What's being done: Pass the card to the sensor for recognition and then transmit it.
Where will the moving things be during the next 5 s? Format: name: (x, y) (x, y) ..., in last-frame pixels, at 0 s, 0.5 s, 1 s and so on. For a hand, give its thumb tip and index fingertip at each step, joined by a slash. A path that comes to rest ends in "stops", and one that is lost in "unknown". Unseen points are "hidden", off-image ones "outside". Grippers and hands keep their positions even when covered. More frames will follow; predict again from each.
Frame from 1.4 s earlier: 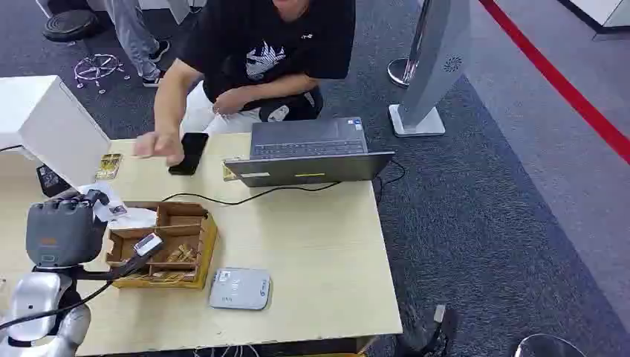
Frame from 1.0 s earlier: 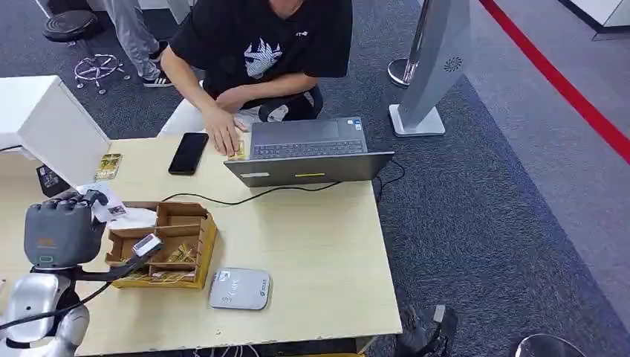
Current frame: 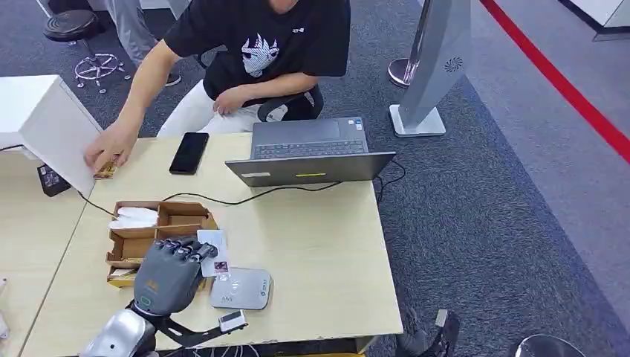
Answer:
white ID card: (213, 252) (220, 266) (227, 280) (232, 288) (232, 293) (232, 295) (211, 266) (184, 229) (157, 191) (153, 180) (149, 168)
left robot hand: (208, 259)/(215, 251) (215, 272)/(221, 263) (222, 284)/(228, 276) (227, 291)/(233, 284) (227, 295)/(234, 289) (227, 297)/(233, 292) (206, 269)/(212, 262) (180, 234)/(185, 225) (154, 199)/(159, 187) (169, 228)/(173, 200) (185, 256)/(187, 213)
human hand on the left: (119, 164)/(96, 171) (119, 164)/(101, 174) (119, 165)/(106, 178) (128, 156)/(105, 178) (124, 162)/(108, 178) (124, 165)/(104, 181) (135, 167)/(117, 180) (149, 168)/(135, 179) (163, 170)/(153, 178) (161, 162)/(151, 172) (158, 153)/(149, 167)

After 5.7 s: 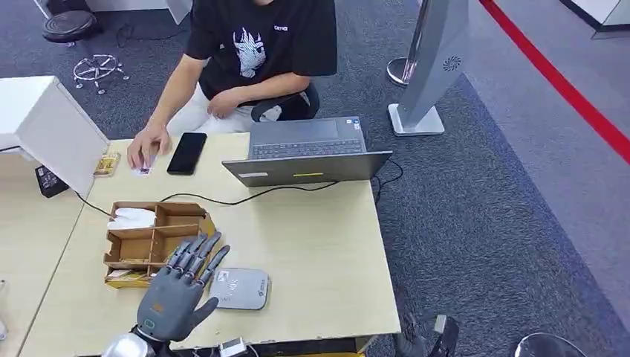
yellow patterned packet: hidden (169, 276) (169, 276) (169, 276) (169, 276) (166, 272) (147, 245) (104, 185) (67, 138) (102, 145) (112, 152)
left robot hand: (216, 300)/(227, 248) (187, 299)/(193, 248) (170, 294)/(174, 241) (161, 292)/(162, 238) (164, 283)/(164, 263) (163, 277)/(165, 269) (144, 252)/(145, 245) (100, 196)/(101, 188) (66, 149)/(66, 137) (72, 156)/(56, 108) outside
human hand on the left: (162, 154)/(148, 165) (159, 151)/(145, 162) (152, 128)/(141, 133) (198, 131)/(190, 135) (171, 113)/(161, 117) (187, 168)/(169, 177) (198, 191)/(182, 211) (173, 183)/(151, 192) (112, 163)/(81, 146) (120, 142)/(110, 145) (126, 145)/(118, 150)
human hand on the right: (210, 102)/(207, 110) (223, 99)/(220, 107) (224, 99)/(222, 108) (223, 98)/(220, 106) (223, 97)/(220, 106) (223, 102)/(219, 110) stops

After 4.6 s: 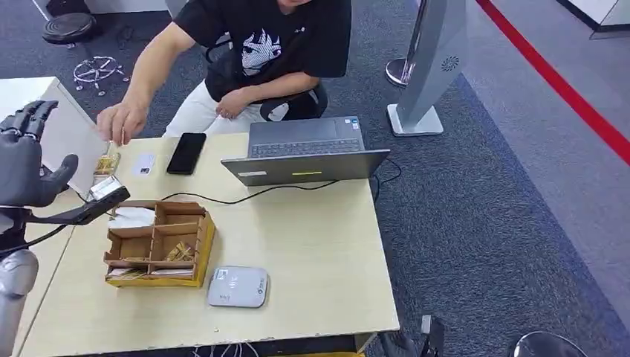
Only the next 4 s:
yellow patterned packet: (109, 147) (113, 154) (115, 159) hidden hidden hidden (115, 162) stops
human hand on the left: (122, 138)/(116, 145) (128, 146)/(118, 151) (131, 154)/(119, 158) (128, 160)/(116, 170) (144, 154)/(134, 164) (174, 140)/(165, 146) (198, 131)/(191, 135) (197, 129)/(189, 133) (178, 127)/(169, 130)

